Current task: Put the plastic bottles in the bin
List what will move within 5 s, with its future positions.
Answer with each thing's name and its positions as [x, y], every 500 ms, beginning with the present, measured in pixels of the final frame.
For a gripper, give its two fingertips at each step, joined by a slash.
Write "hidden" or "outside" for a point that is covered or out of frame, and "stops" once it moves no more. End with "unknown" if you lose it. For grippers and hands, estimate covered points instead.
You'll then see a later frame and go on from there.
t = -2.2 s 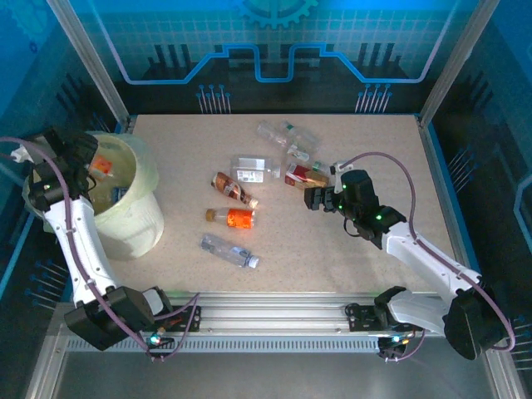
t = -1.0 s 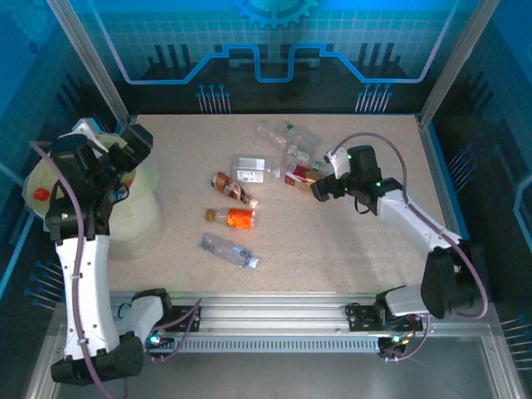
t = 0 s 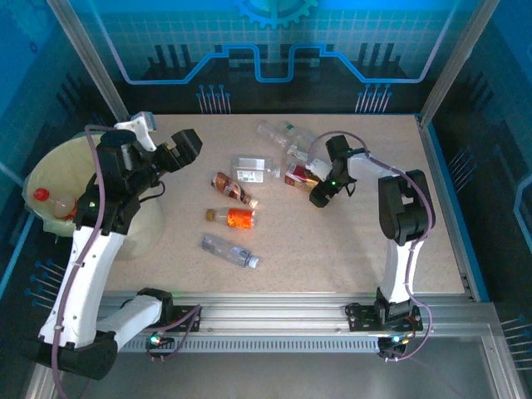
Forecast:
bottle with red and gold label: [308, 180] [303, 184] [301, 180] [291, 180] [280, 175] [253, 165] [196, 142] [134, 141] [104, 171] [106, 192] [106, 192]
robot's left gripper: [170, 147]/[196, 135] [198, 148]/[225, 140] [232, 159]/[260, 154] [256, 162]/[279, 159] [277, 160]/[292, 158] [279, 161]/[289, 162] [212, 137]/[232, 137] [76, 132]/[103, 122] [65, 157]/[99, 139] [101, 161]/[137, 143] [181, 215]/[211, 199]
robot's right gripper: [315, 201]/[329, 185] [315, 204]/[325, 193] [307, 204]/[320, 195] [286, 204]/[297, 202] [269, 200]/[275, 197] [266, 201]/[276, 195] [284, 197]/[307, 191] [292, 195]/[318, 190] [268, 226]/[289, 207] [268, 223]/[290, 204] [280, 215]/[306, 200]

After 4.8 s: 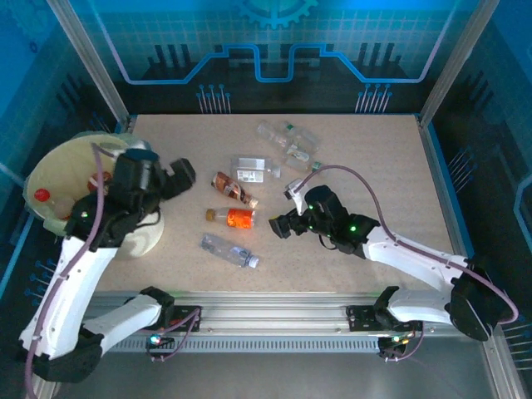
clear bottle with blue label: [229, 250] [229, 250] [229, 250] [228, 253] [228, 236] [179, 185] [141, 150] hidden [90, 207] stops
robot's left gripper: [153, 184]/[185, 168] [201, 257]/[224, 235] [215, 262]/[234, 238] [220, 261]/[233, 246] [224, 242]/[235, 232] [199, 169]/[215, 163] [87, 145]/[107, 136] [77, 153]/[114, 131] [193, 205]/[217, 184] [218, 227]/[235, 202] [234, 234]/[247, 216]
robot's right gripper: [274, 218]/[298, 200] [287, 212]/[315, 201] [290, 212]/[318, 202] [292, 211]/[321, 202] [294, 210]/[322, 201] [294, 209]/[323, 199] [296, 207]/[325, 198] [298, 205]/[327, 197] [298, 205]/[327, 197] stops

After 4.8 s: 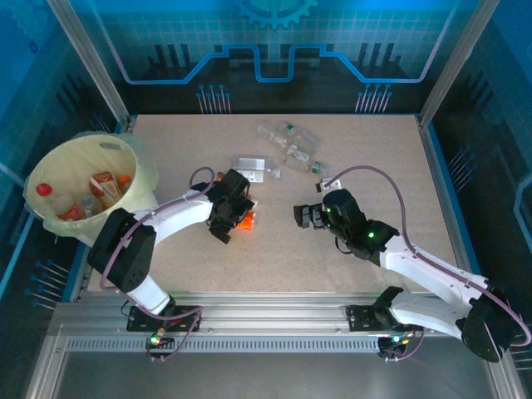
orange-label bottle with gold cap: [232, 219] [233, 220] [215, 165] [124, 125] hidden hidden [86, 190] hidden hidden [84, 191] [84, 191]
robot's left gripper: [230, 235]/[246, 212] [235, 230]/[245, 217] [215, 181]/[230, 173] [117, 123]/[141, 116] [46, 150]/[69, 136] [39, 186]/[65, 158] [70, 170]/[95, 141] [116, 148]/[136, 125] [154, 142]/[175, 123] [159, 145]/[179, 126] [191, 148]/[213, 133]
robot's right gripper: [300, 206]/[330, 199] [304, 204]/[334, 198] [304, 203]/[334, 197] [300, 203]/[330, 197] [297, 202]/[326, 195] [296, 200]/[325, 193] [305, 173]/[334, 168] [307, 178]/[327, 165] [311, 180]/[326, 166] [313, 181]/[322, 172] [317, 188]/[326, 182]

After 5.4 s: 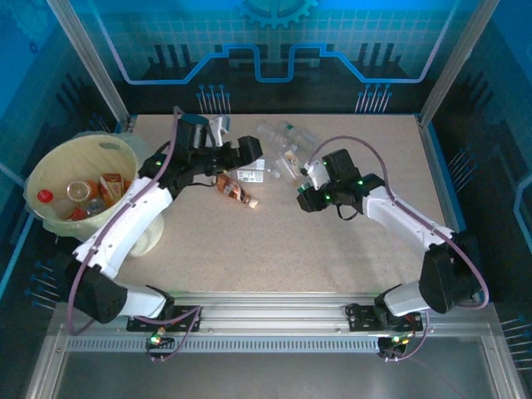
orange-label bottle with gold cap: [84, 191] [84, 191] [84, 191] [84, 191] [84, 191] hidden hidden hidden [96, 192] stops
clear bottle with green band and white label: [293, 171] [279, 177] [277, 170] [269, 167] [222, 150] [134, 143] [102, 154] [90, 166] [104, 202] stops
robot's left gripper: [238, 159]/[261, 150] [259, 161]/[285, 155] [268, 160]/[286, 154] [267, 158]/[282, 154] [217, 139]/[233, 133] [117, 124]/[141, 117] [59, 139]/[85, 129] [54, 158]/[78, 142] [63, 156]/[88, 132] [136, 128]/[168, 110] [195, 155]/[225, 143]
robot's right gripper: [301, 200]/[310, 195] [284, 204]/[292, 198] [280, 196]/[288, 189] [273, 198]/[294, 180] [295, 188]/[323, 171] [301, 185]/[331, 170] [299, 183]/[329, 170] [302, 182]/[332, 170] [304, 182]/[334, 170] [307, 179]/[338, 171] [321, 177]/[353, 175]

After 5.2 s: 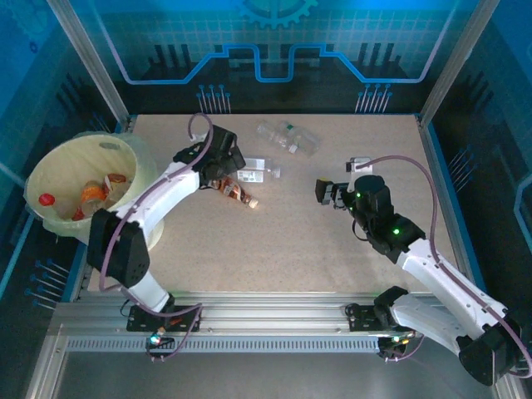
brown coffee bottle: [234, 190] [234, 190] [234, 191] [226, 183] [193, 145] [137, 148] [104, 164] [109, 176] stops
square clear bottle with white label: [254, 170] [254, 170] [254, 170] [254, 170] [254, 170] [254, 170] [255, 171] [261, 165] [269, 147] [262, 146] [256, 145]
robot's left gripper: [207, 172]/[234, 160] [216, 191]/[238, 177] [224, 195]/[238, 186] [217, 184]/[230, 177] [189, 141]/[204, 136] [108, 136]/[125, 127] [75, 165]/[98, 142] [135, 150]/[162, 132] [230, 141]/[245, 140] [258, 135]/[262, 139] [257, 134]/[261, 136]
robot's right gripper: [323, 180]/[355, 178] [325, 185]/[357, 183] [323, 188]/[355, 185] [291, 191]/[317, 179] [266, 174]/[280, 153] [256, 176]/[265, 157] [250, 184]/[255, 170] [258, 174]/[265, 164] [266, 156]/[272, 151] [255, 161]/[257, 157] [253, 162]/[258, 154]

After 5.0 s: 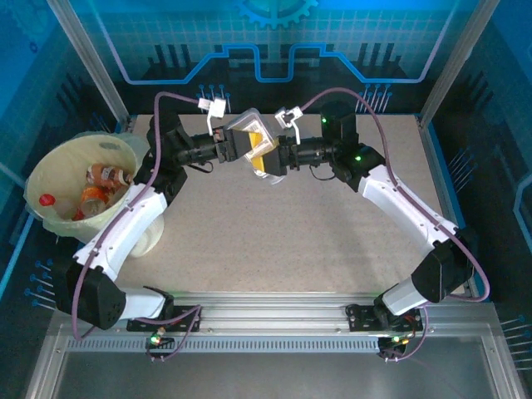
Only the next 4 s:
square clear bottle with white label: [256, 145] [190, 137] [123, 129] [96, 156] [88, 192] [86, 194] stops
clear bottle with green band: [300, 136] [300, 136] [300, 136] [300, 136] [300, 139] [298, 149] [291, 168] [280, 170] [274, 168]
robot's left gripper: [257, 134]/[261, 137] [190, 124]/[205, 120] [106, 124]/[128, 116] [67, 137]/[88, 127] [62, 157]/[98, 137] [146, 143]/[175, 129] [241, 163]/[262, 154] [263, 169]/[285, 160] [272, 168]/[285, 163]
robot's right gripper: [253, 162]/[257, 154] [271, 150]/[290, 141] [288, 149]/[312, 135] [300, 143]/[320, 128] [299, 148]/[312, 135] [307, 162]/[318, 154] [299, 179]/[311, 171] [279, 188]/[291, 180] [271, 188]/[282, 178]

